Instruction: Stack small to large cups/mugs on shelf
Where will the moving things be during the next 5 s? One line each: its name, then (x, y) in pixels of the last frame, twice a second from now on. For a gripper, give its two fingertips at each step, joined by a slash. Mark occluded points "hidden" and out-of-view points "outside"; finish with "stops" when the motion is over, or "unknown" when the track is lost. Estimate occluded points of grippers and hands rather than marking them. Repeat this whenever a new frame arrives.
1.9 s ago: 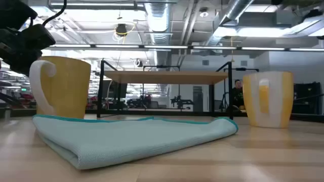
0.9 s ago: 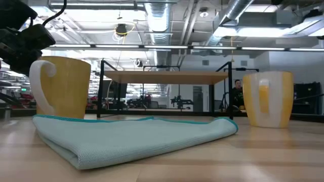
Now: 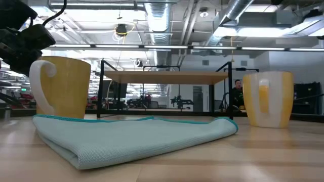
robot's left gripper: (56, 82)/(56, 82) (56, 82)/(56, 82) (72, 65)/(72, 65) (85, 15)/(85, 15) (87, 21)/(87, 21) (87, 21)/(87, 21) (87, 28)/(87, 28) (87, 30)/(87, 30) (87, 30)/(87, 30) (87, 36)/(87, 36) (87, 36)/(87, 36)
robot's right gripper: outside outside outside outside outside outside (259, 21)/(258, 24) (257, 25)/(255, 27) (257, 26)/(255, 29) (255, 28)/(254, 31) (253, 12)/(252, 14)

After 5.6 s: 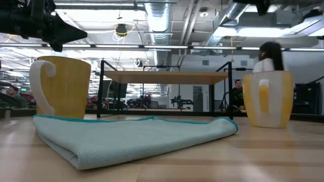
robot's left gripper: (87, 36)/(87, 36) (87, 36)/(87, 36) (87, 36)/(87, 36) (87, 36)/(87, 36) (87, 36)/(87, 36) (87, 37)/(87, 37) (87, 37)/(87, 37) (87, 40)/(87, 40) stops
robot's right gripper: outside/(232, 0) outside outside outside outside outside outside outside outside outside outside

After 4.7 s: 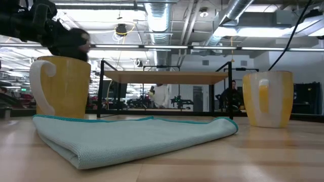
light blue mug: hidden hidden hidden hidden hidden (318, 3) (320, 9) (318, 13) (281, 13) (223, 23) (205, 42)
robot's left gripper: (86, 42)/(86, 42) (86, 42)/(86, 42) (86, 42)/(86, 42) (86, 42)/(86, 42) (85, 49)/(85, 49) (85, 49)/(85, 49) (85, 48)/(85, 48) (84, 48)/(84, 48) (84, 49)/(84, 49) (83, 53)/(83, 53) (83, 54)/(83, 54)
robot's right gripper: outside outside outside outside outside outside outside outside outside (218, 21)/(218, 22) (208, 39)/(208, 39)

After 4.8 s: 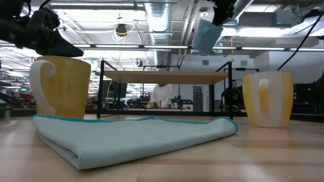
light blue mug: (207, 37) (203, 50) (199, 51) (200, 52) (201, 55) (203, 58) (201, 59) stops
robot's right gripper: (211, 30)/(211, 30) (203, 46)/(203, 46) (199, 47)/(199, 47) (200, 48)/(200, 49) (200, 50)/(200, 50) (202, 55)/(202, 55) (203, 55)/(202, 56) (198, 55)/(198, 55) (195, 54)/(195, 55) (191, 52)/(191, 53) (190, 52)/(190, 53)

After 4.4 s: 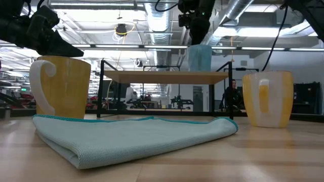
robot's right gripper: (191, 53)/(191, 53) (190, 52)/(190, 53) (187, 51)/(187, 51) (191, 52)/(191, 52) (190, 40)/(191, 40) (198, 4)/(199, 8) (217, 14)/(219, 18) (257, 37)/(260, 40) (263, 57)/(265, 58) (260, 58)/(264, 60) (253, 58)/(258, 60)

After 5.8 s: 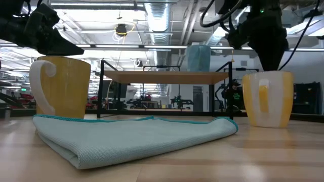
yellow and white striped mug: (268, 99) (268, 99) (268, 99) (267, 98) (265, 96) (253, 68) (223, 21) (192, 3) (177, 2) (165, 9) (166, 29)
robot's right gripper: (267, 77)/(271, 79) (257, 79)/(259, 81) (269, 87)/(270, 88) (262, 87)/(263, 89) (263, 88)/(263, 88) (257, 65)/(257, 66) (226, 13)/(226, 14) outside outside (172, 8)/(172, 8) (173, 26)/(173, 26)

